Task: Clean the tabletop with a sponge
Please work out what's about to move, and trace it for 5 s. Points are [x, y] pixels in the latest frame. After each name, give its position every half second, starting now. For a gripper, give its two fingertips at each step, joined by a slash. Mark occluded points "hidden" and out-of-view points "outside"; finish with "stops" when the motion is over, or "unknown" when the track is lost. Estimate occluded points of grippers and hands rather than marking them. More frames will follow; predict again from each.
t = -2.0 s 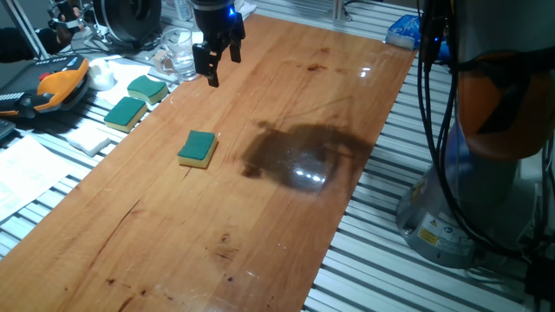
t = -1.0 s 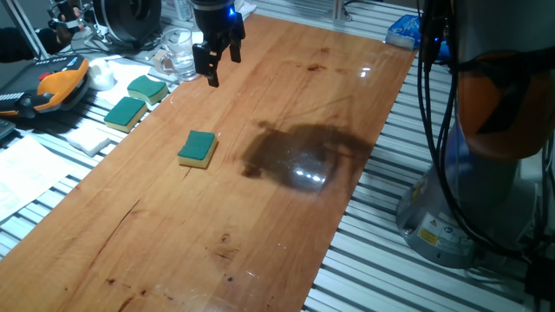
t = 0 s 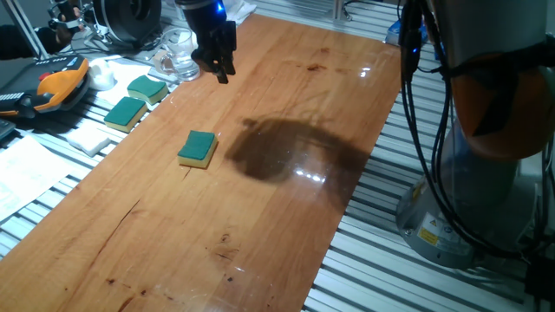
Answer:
gripper: [224, 81]/[230, 74] [227, 78]/[227, 78] [227, 78]/[227, 78] [227, 77]/[227, 77] [227, 78]/[227, 78] [227, 78]/[227, 77] [211, 93]/[218, 86] [198, 113]/[206, 106] [198, 114]/[206, 106] [198, 114]/[205, 106] [193, 118]/[202, 107]

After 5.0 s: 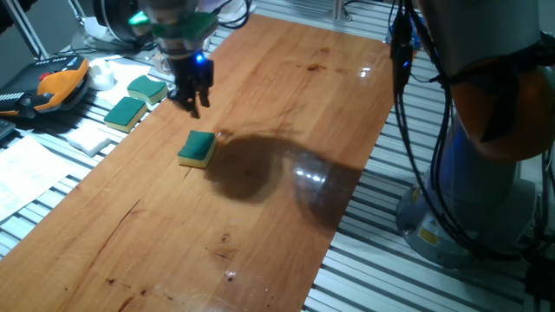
green and yellow sponge: [198, 149] [198, 149] [198, 149] [198, 149] [198, 149] [198, 150] [198, 150] [197, 151] [196, 156] [196, 168] [200, 178]
gripper: [195, 116]/[204, 106] [178, 128]/[191, 116] [182, 135]/[190, 127] [186, 141]/[193, 133] [189, 147]/[196, 139] [190, 148]/[197, 141] [194, 146]/[194, 145] [193, 146]/[193, 146] [191, 149]/[191, 149] [191, 162]/[191, 162] [194, 173]/[194, 173]

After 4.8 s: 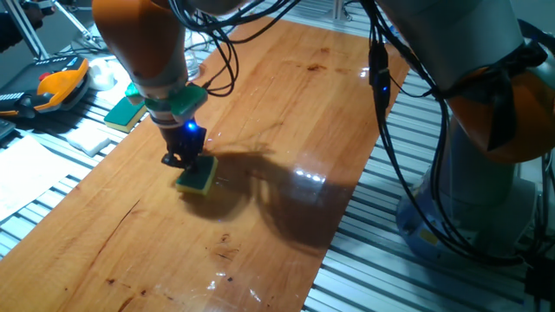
green and yellow sponge: [197, 175] [204, 182] [214, 175] [219, 159] [215, 152] [200, 158] [197, 168] [198, 178] [205, 183] [217, 180] [225, 171]
gripper: [193, 170]/[193, 170] [199, 174]/[199, 174] [212, 170]/[212, 170] [219, 155]/[219, 155] [211, 145]/[211, 145] [196, 152]/[196, 152] [185, 161]/[185, 161] [186, 173]/[186, 173] [200, 177]/[200, 177] [215, 173]/[215, 173] [221, 167]/[221, 167]

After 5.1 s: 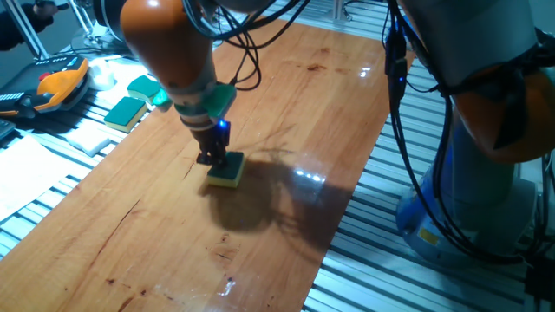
green and yellow sponge: [226, 169] [228, 158] [229, 146] [234, 137] [239, 128] [244, 121] [244, 123] [243, 125] [244, 121] [235, 121] [225, 128]
gripper: [222, 165]/[222, 165] [223, 152]/[223, 152] [225, 141]/[225, 141] [229, 126]/[229, 126] [237, 115]/[237, 115] [240, 119]/[240, 119] [237, 124]/[237, 124] [237, 124]/[237, 124] [241, 118]/[241, 118] [233, 118]/[233, 118] [218, 121]/[218, 121]

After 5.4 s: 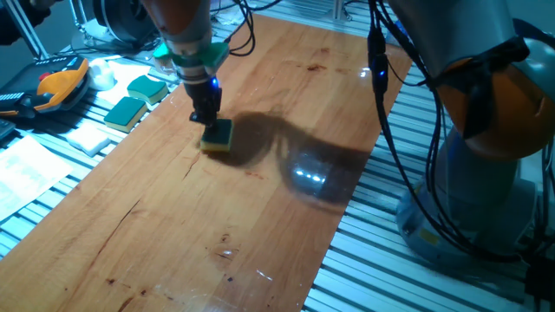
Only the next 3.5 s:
green and yellow sponge: [217, 135] [215, 147] [210, 161] [196, 172] [190, 178] [191, 176] [196, 162] [197, 155]
gripper: [212, 131]/[212, 131] [209, 147]/[209, 147] [203, 157]/[203, 157] [188, 165]/[188, 165] [185, 175]/[185, 175] [187, 171]/[187, 171] [193, 151]/[193, 151] [189, 141]/[192, 138]

